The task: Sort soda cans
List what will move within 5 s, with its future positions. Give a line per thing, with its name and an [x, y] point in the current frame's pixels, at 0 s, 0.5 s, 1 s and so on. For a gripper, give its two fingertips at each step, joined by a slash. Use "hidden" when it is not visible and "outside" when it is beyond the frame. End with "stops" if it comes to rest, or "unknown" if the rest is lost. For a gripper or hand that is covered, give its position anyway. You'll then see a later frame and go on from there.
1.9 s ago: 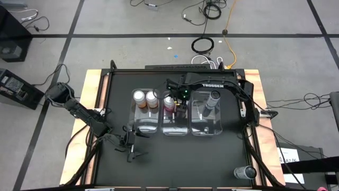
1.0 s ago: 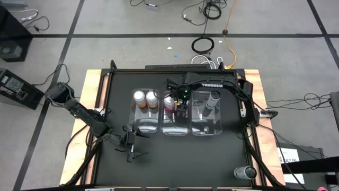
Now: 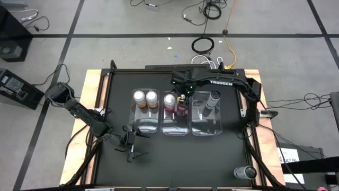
right gripper: [181, 106]/[184, 92] [190, 106]/[192, 92] [202, 123]/[198, 109] [217, 151]/[211, 139] [234, 167]/[223, 156] [246, 177]/[236, 166] [249, 179]/[243, 164] [248, 180]/[243, 165] [247, 177]/[244, 164] stops

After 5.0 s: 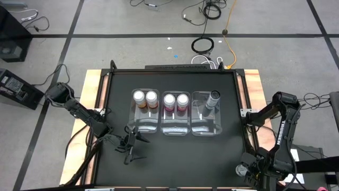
gray bottle with black cap: [246, 170] [244, 170] [230, 158] [208, 139] [199, 124] [198, 112] [197, 100] stops
left gripper: [150, 142]/[147, 158] [150, 142]/[147, 157] [150, 141]/[147, 157] [150, 141]/[148, 156] [150, 138]/[149, 154] [151, 134]/[151, 149] [152, 130]/[153, 145] stops
right gripper: [247, 176]/[244, 165] [246, 175]/[242, 164] [233, 164]/[228, 152] [212, 145]/[208, 133] [202, 129]/[200, 118] [199, 117]/[199, 106] [197, 105]/[199, 94] [198, 106]/[199, 94] [198, 107]/[200, 93] [200, 107]/[202, 92] [205, 104]/[207, 90]

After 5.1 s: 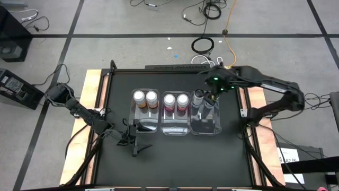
left gripper: [152, 130]/[153, 145] [152, 130]/[153, 145] [152, 130]/[153, 145] [152, 131]/[153, 138] [153, 137]/[153, 139] [147, 130]/[147, 132] [141, 121]/[141, 123] [137, 110]/[137, 112] [134, 111]/[134, 113] [134, 107]/[134, 109] [134, 107]/[134, 109]
right gripper: [206, 103]/[208, 90] [211, 109]/[211, 96] [209, 122]/[205, 109] [202, 125]/[200, 118] [202, 126]/[201, 123] [202, 123]/[201, 121] [202, 120]/[202, 118] [207, 116]/[207, 114] [208, 113]/[208, 111] [209, 112]/[209, 110] [211, 109]/[211, 107]

